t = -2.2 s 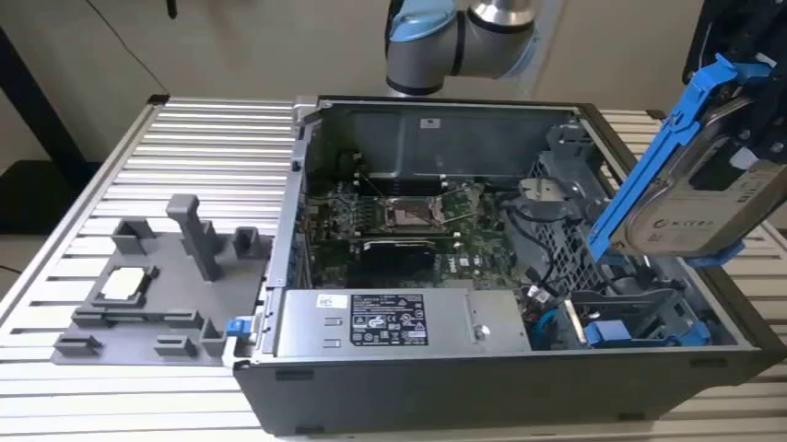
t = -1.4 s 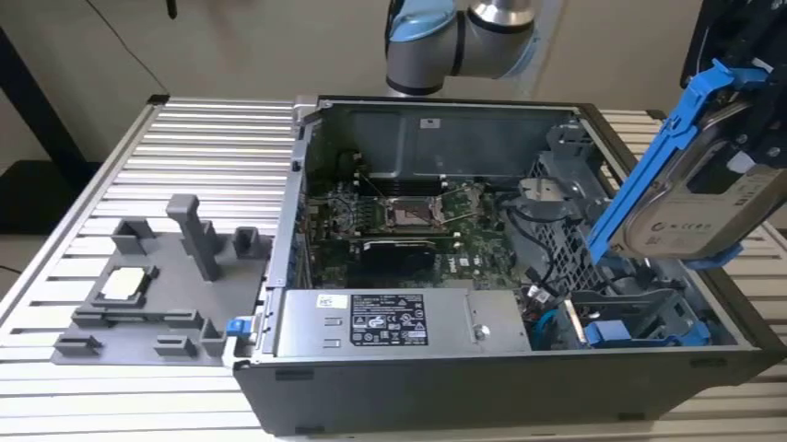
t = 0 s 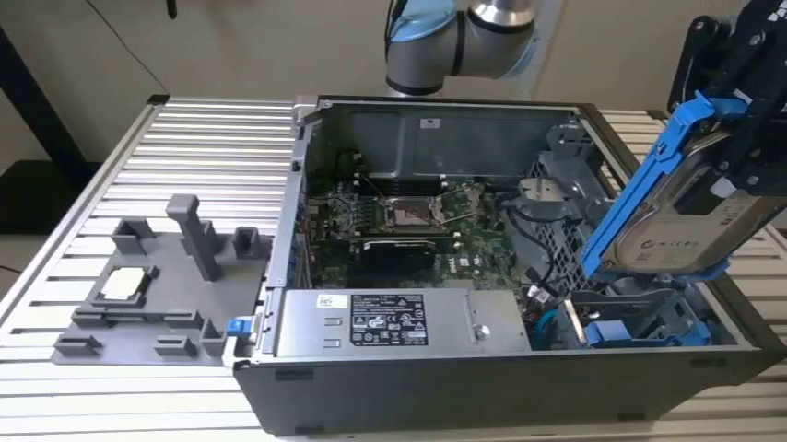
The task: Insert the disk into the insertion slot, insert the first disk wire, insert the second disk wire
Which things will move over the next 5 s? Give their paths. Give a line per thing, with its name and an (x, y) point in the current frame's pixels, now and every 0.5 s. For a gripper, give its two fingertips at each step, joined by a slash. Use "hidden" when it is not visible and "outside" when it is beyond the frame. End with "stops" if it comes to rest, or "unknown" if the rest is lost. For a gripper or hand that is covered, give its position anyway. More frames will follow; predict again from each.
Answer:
hard disk in blue caddy: (697, 195) (692, 204) (687, 213) (681, 221) (677, 228) (673, 234) (669, 241) (666, 246) (663, 250) (661, 255) (658, 259)
gripper: (672, 185)/(691, 207) (668, 193)/(687, 216) (666, 201)/(684, 223) (664, 208)/(681, 230) (662, 215)/(679, 238) (663, 219)/(681, 242) (661, 226)/(678, 249) (658, 232)/(674, 254) (656, 236)/(672, 258) (652, 239)/(667, 261) (651, 241)/(666, 263)

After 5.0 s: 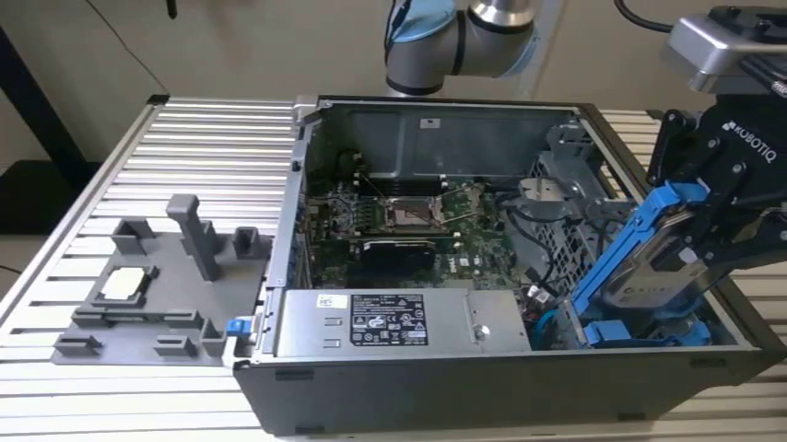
hard disk in blue caddy: (658, 259) (654, 265) (650, 271) (646, 276) (641, 285) (636, 294) (631, 302) (625, 311) stops
gripper: (651, 241)/(666, 263) (647, 247)/(661, 269) (642, 254)/(656, 275) (637, 260)/(650, 282) (631, 267)/(644, 289) (627, 272)/(640, 294) (627, 273)/(640, 294) (625, 269)/(642, 298) (627, 266)/(644, 295) (637, 253)/(656, 282) (642, 245)/(662, 274)

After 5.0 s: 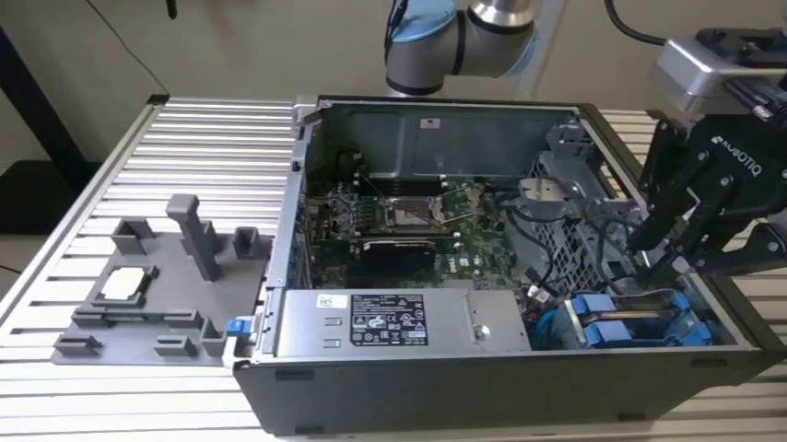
gripper: (642, 245)/(662, 274) (648, 236)/(666, 265) (654, 229)/(672, 258) (653, 229)/(671, 258) (654, 229)/(673, 258) (657, 226)/(677, 255) (661, 225)/(681, 253) (665, 224)/(686, 253) (667, 224)/(689, 253) (671, 225)/(693, 253) (674, 225)/(696, 253)

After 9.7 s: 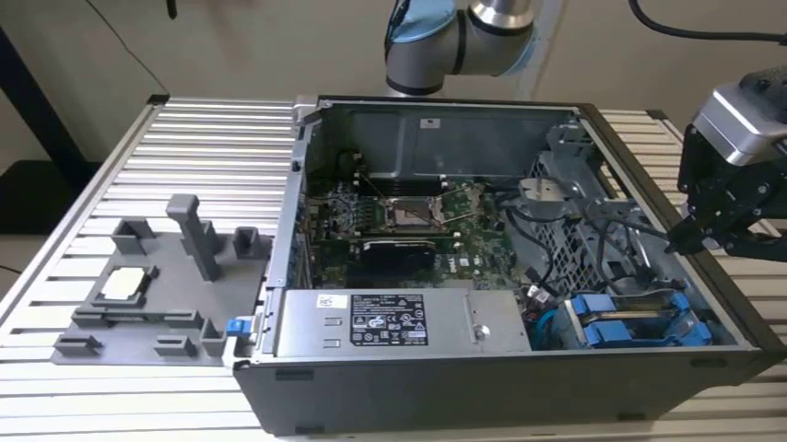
gripper: (682, 235)/(689, 243) (684, 239)/(690, 247) (681, 243)/(688, 252) (679, 247)/(686, 256) (677, 251)/(683, 259) (675, 255)/(680, 263) (671, 258)/(676, 266) (667, 262)/(673, 271) (665, 265)/(670, 274) (664, 268)/(670, 276) (665, 274)/(671, 282)

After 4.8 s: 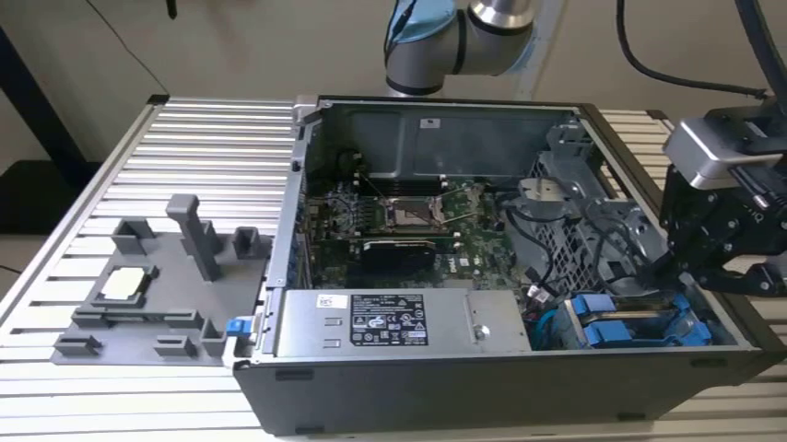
gripper: (665, 271)/(670, 280) (665, 277)/(671, 285) (664, 281)/(670, 289) (662, 280)/(668, 288) (661, 281)/(666, 290) (660, 282)/(666, 290) stops

